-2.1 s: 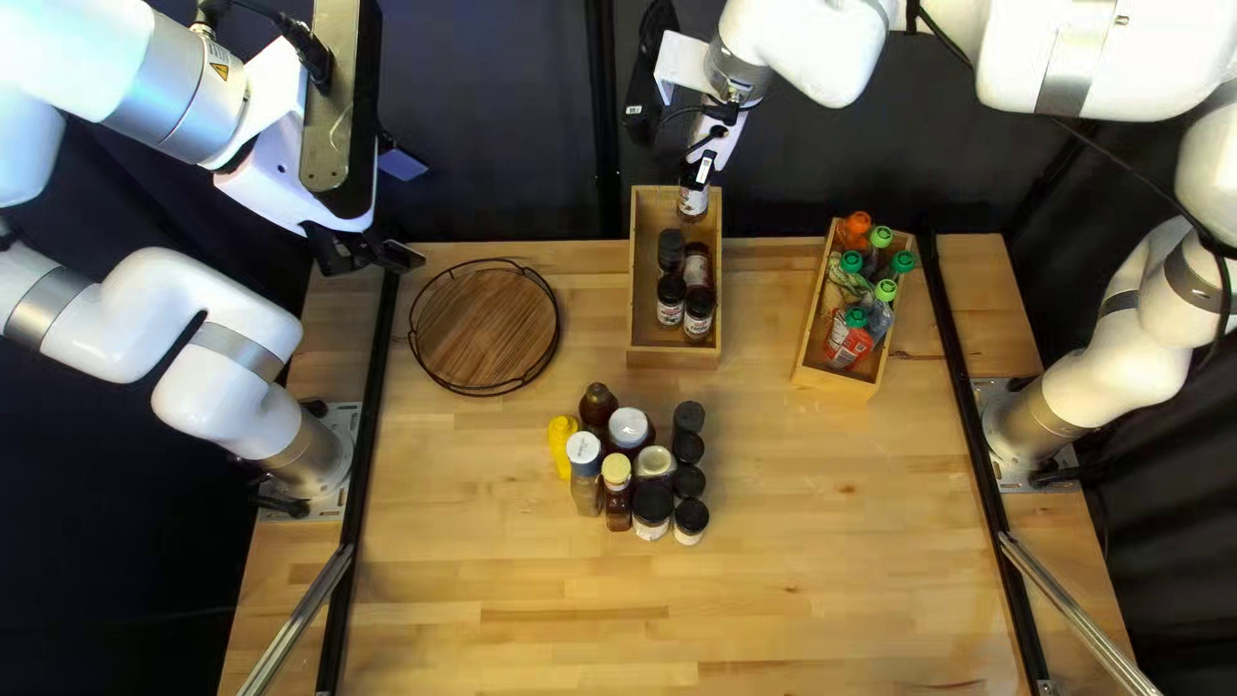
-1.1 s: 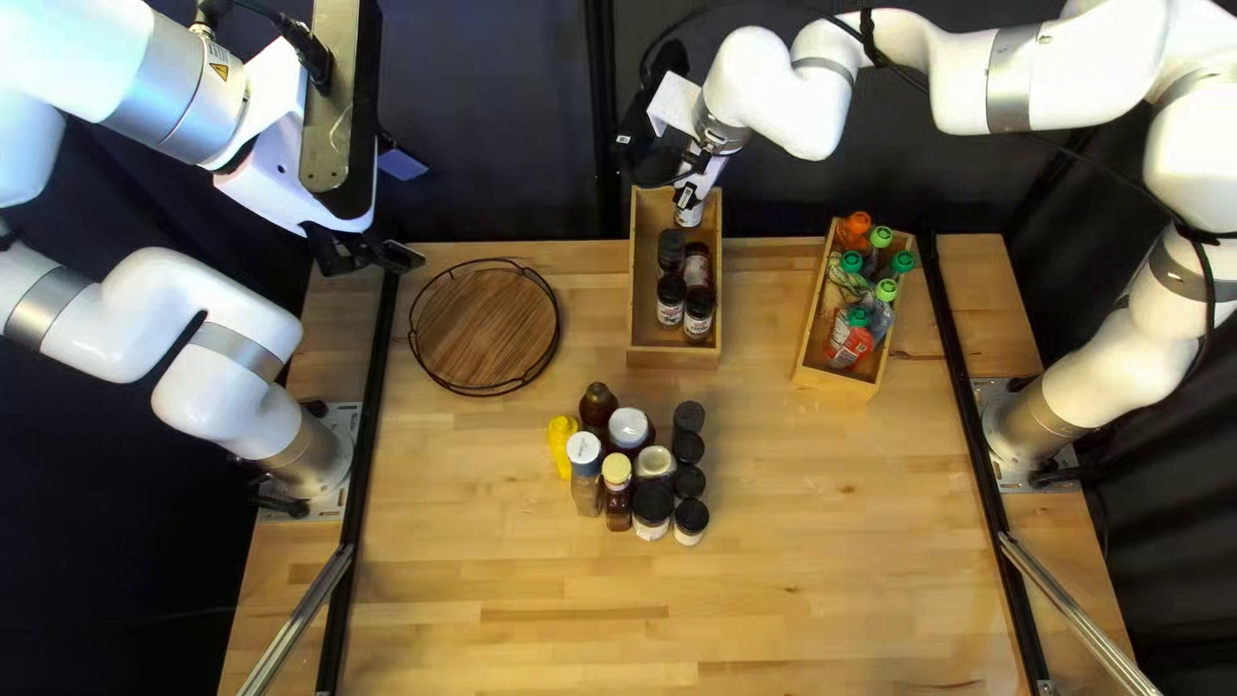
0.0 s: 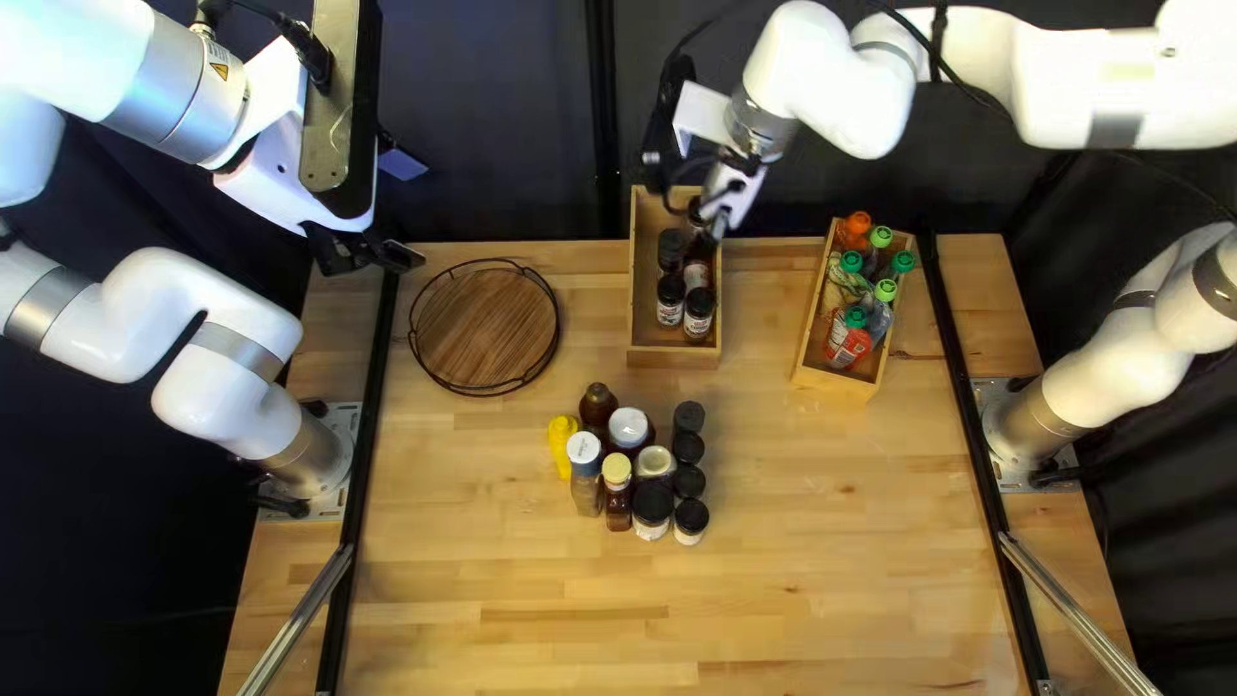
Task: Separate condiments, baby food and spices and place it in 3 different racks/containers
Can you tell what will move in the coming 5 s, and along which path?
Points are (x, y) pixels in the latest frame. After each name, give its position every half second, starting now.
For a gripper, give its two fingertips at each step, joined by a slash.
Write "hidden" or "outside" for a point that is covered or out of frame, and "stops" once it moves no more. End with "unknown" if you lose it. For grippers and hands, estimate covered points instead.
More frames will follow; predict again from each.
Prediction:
black-lidded spice jar: (686, 427) (686, 427) (686, 427) (686, 427) (686, 427) (697, 366) (702, 311) (705, 263) (707, 229) (703, 240) (694, 246)
right gripper: (703, 247)/(719, 197) (769, 368)/(747, 307) (762, 424)/(728, 368) (726, 442)/(688, 390) (704, 432)/(678, 403) (707, 366)/(691, 342) (707, 312)/(699, 287) (704, 266)/(705, 241) (701, 233)/(709, 208) (699, 246)/(705, 218) (696, 261)/(703, 217)

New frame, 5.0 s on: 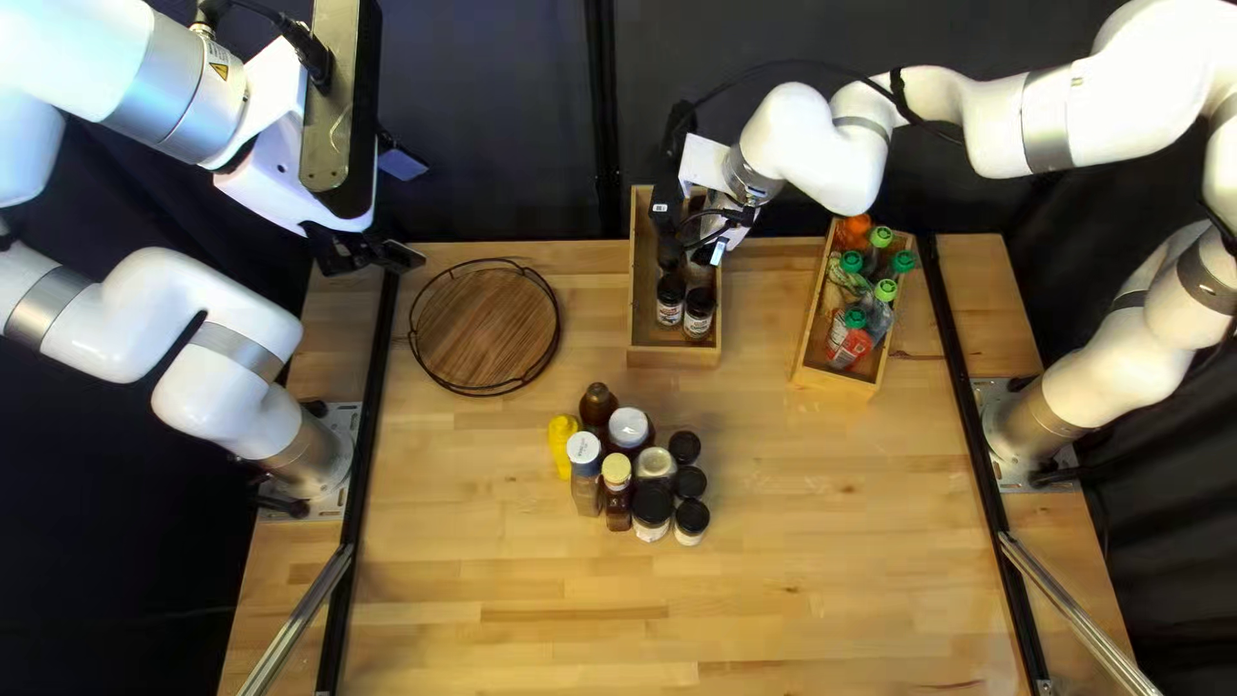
black-lidded jar of pale spice: (682, 458) (682, 458) (682, 458) (682, 458) (682, 458) (682, 458) (682, 458) (681, 386) (679, 326) (675, 310) (674, 314)
right gripper: (696, 261)/(703, 217) (709, 267)/(715, 209) (738, 344)/(731, 280) (743, 411)/(718, 352) (739, 464)/(702, 409) (710, 470)/(674, 419) (698, 460)/(675, 435) (692, 387)/(676, 360) (686, 326)/(676, 299) (680, 310)/(675, 283) (681, 317)/(675, 284)

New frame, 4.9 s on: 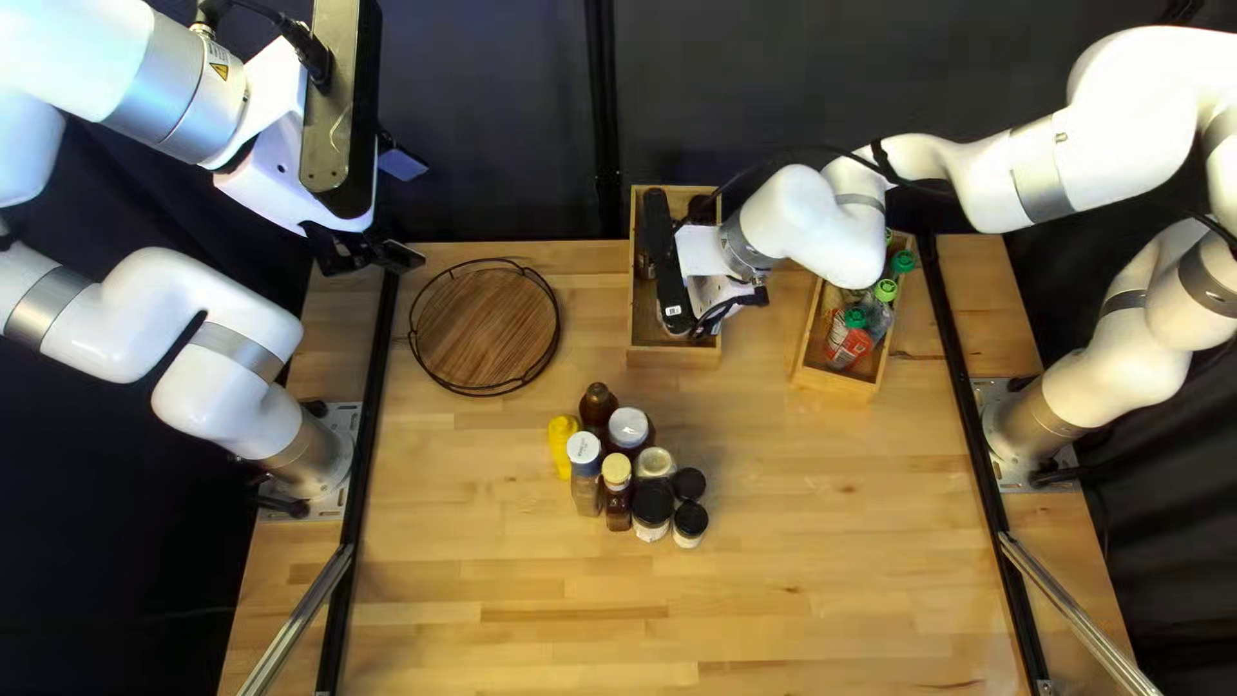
left gripper: (421, 261)/(425, 170) (421, 261)/(425, 170) (421, 261)/(425, 170) (421, 261)/(425, 170) (421, 261)/(425, 170) (421, 261)/(425, 170) (425, 264)/(429, 174) (459, 344)/(474, 260) (510, 458)/(543, 383) (550, 485)/(587, 416) (567, 495)/(601, 427)
right gripper: (680, 313)/(675, 286) (687, 334)/(678, 274) (770, 318)/(758, 251) (853, 302)/(839, 229) (919, 277)/(907, 198) (941, 265)/(932, 184) stops

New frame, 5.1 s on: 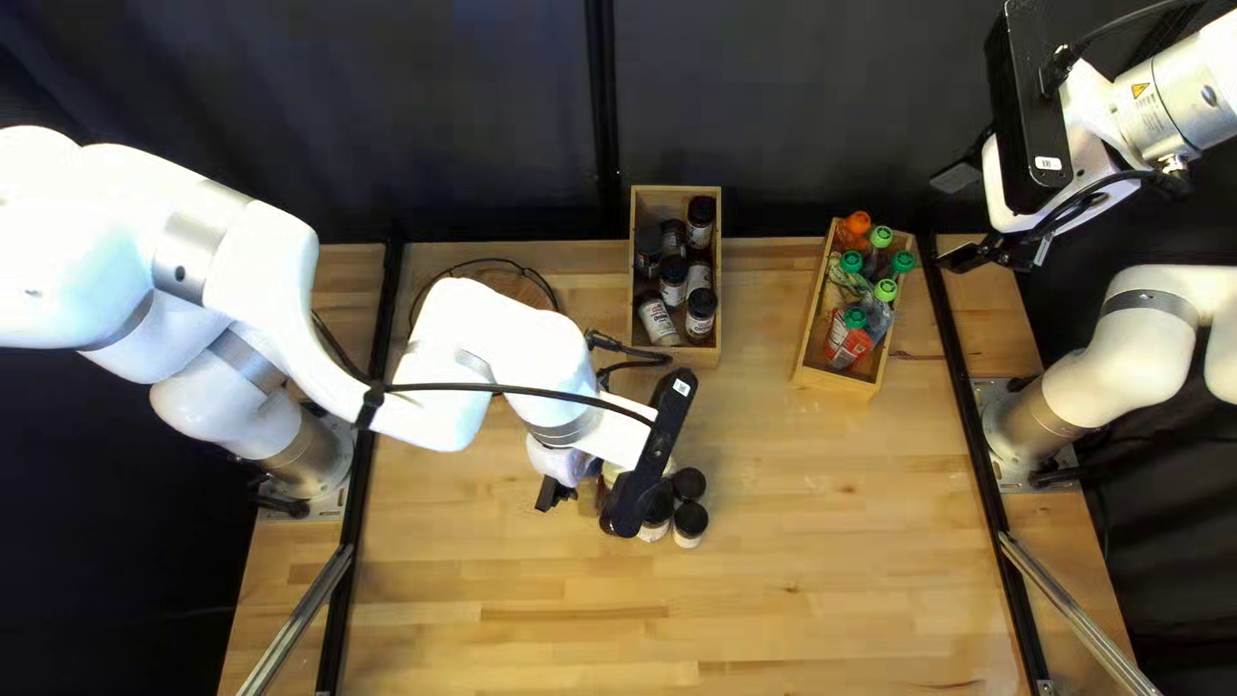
white-capped bottle with blue neck: (586, 474) (586, 474) (570, 508) (497, 462) (471, 355) (487, 257) stops
left gripper: (570, 497)/(603, 429) (574, 482)/(590, 450) (551, 514)/(568, 483) (476, 466)/(490, 433) (456, 356)/(462, 325) (480, 257)/(479, 228) (485, 246)/(483, 220) (490, 250)/(480, 216) (509, 273)/(494, 214) (538, 393)/(551, 328) (569, 482)/(601, 413)

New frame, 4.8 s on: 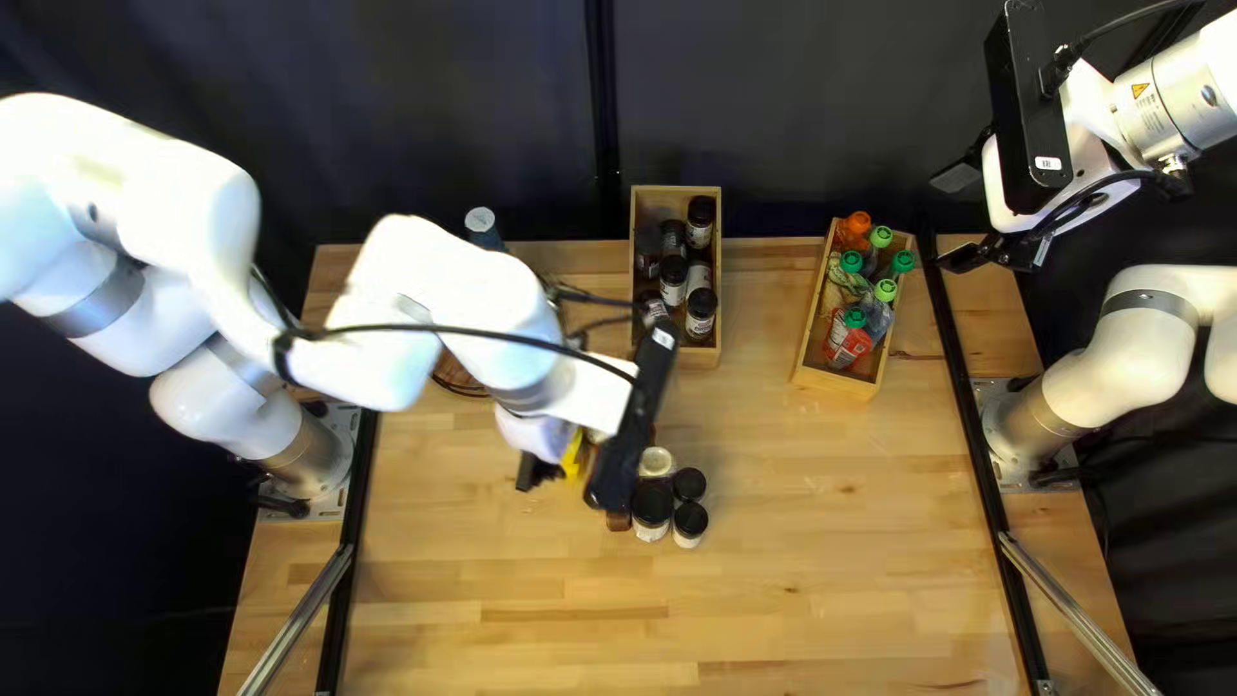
brown sauce bottle with cream cap: (617, 493) (617, 493) (613, 507) (608, 524) (537, 506) (466, 426) (471, 329) (488, 316) (497, 319) (497, 319) hidden
left gripper: (559, 476)/(590, 406) (592, 497)/(625, 429) (598, 515)/(624, 462) (597, 532)/(615, 499) (526, 515)/(538, 485) (455, 431)/(458, 400) (465, 325)/(460, 296) (482, 304)/(480, 277) (494, 320)/(489, 284) (509, 353)/(495, 291) (530, 429)/(549, 360)

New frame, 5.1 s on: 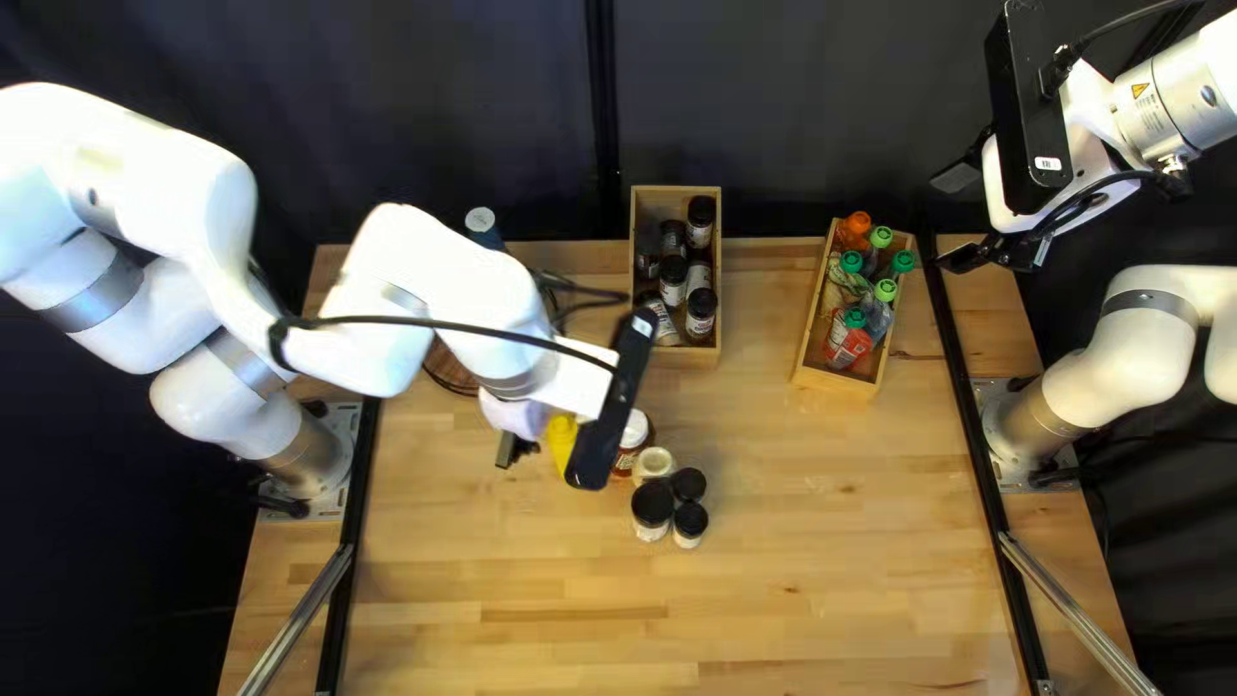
yellow mustard bottle: (564, 447) (564, 447) (564, 447) (564, 448) (557, 455) (526, 429) (498, 389) (473, 349) (456, 315) (464, 302) hidden
left gripper: (535, 450)/(564, 381) (549, 462)/(574, 395) (554, 466)/(570, 412) (559, 469)/(565, 430) (556, 471)/(555, 438) (532, 450)/(522, 417) (509, 416)/(492, 376) (488, 381)/(465, 330) (476, 375)/(449, 314) (498, 447)/(483, 376) (537, 456)/(564, 387)

